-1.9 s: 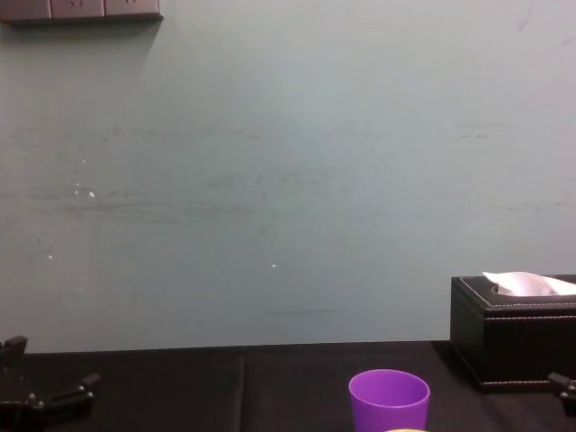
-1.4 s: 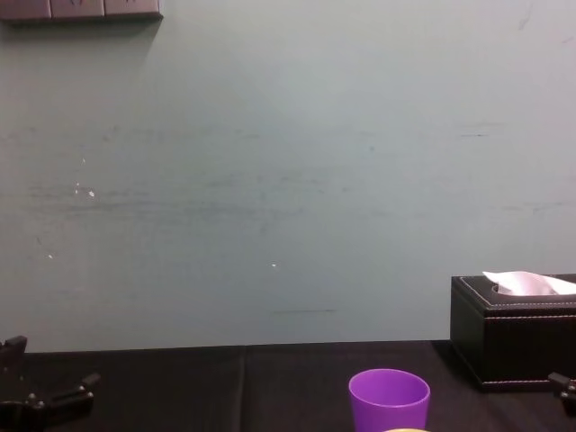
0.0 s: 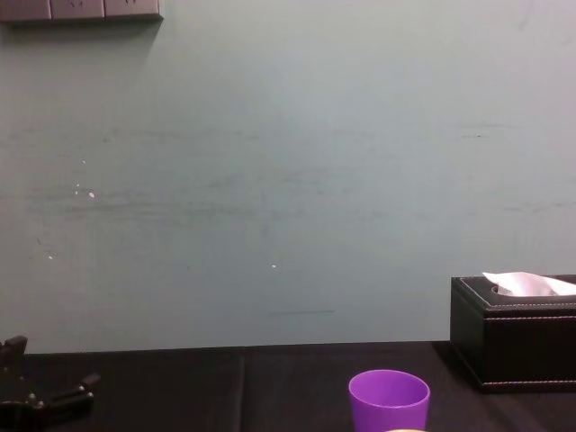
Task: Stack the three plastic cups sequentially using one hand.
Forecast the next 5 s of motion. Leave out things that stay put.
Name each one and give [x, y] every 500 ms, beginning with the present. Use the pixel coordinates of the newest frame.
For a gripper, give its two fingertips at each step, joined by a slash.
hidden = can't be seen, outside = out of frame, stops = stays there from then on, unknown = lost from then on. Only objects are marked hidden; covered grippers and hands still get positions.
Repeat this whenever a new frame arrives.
blue plastic cup: hidden hidden hidden hidden hidden hidden hidden [564, 417] [512, 342] [434, 309] [392, 328]
right gripper: outside outside outside outside outside outside outside outside [463, 329]/[513, 311] [389, 294]/[431, 280] [348, 313]/[386, 297]

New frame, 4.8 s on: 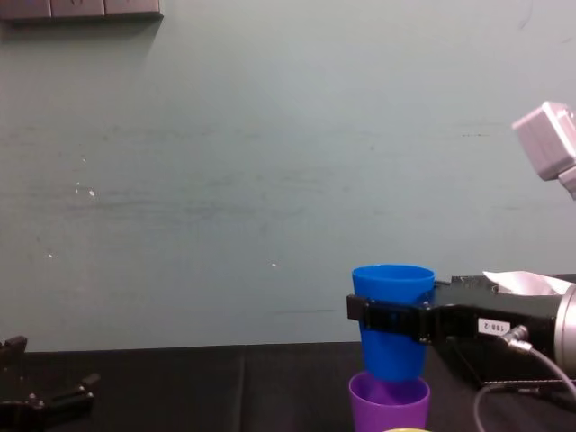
blue plastic cup: [393, 320] [390, 338] [386, 357] [383, 375] [385, 391] [388, 405] [389, 411] stops
right gripper: [349, 307]/[388, 291] [346, 323]/[383, 306] [342, 346]/[381, 327] [339, 368]/[378, 348] [338, 368]/[383, 344] [338, 362]/[391, 334] [367, 343]/[423, 316] outside outside outside outside

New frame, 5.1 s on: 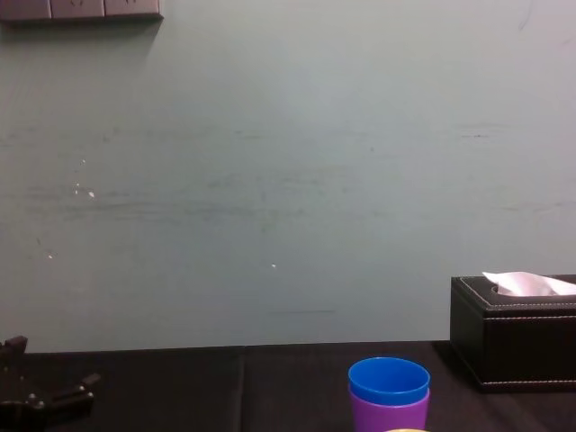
yellow-green plastic cup: [404, 430] [404, 430] [404, 430] [402, 430] [399, 430] [419, 428] [422, 329] [402, 305] [392, 330] [390, 350] [389, 370]
right gripper: outside outside outside outside outside [373, 423]/[418, 396] [376, 309]/[420, 290] [360, 285]/[399, 272] [349, 313]/[388, 298] [348, 334]/[387, 317] [348, 355]/[386, 337]

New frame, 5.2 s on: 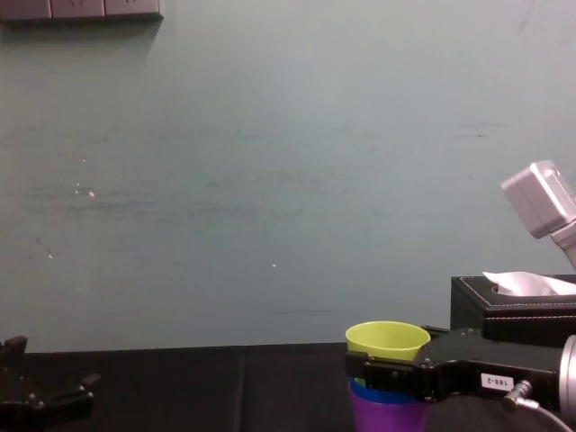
yellow-green plastic cup: [389, 378] [390, 392] [391, 398] stops
right gripper: [347, 364]/[386, 345] [345, 366]/[392, 337] [356, 348]/[408, 319] [428, 344]/[492, 320] [475, 372]/[548, 350] [479, 385]/[553, 363] stops

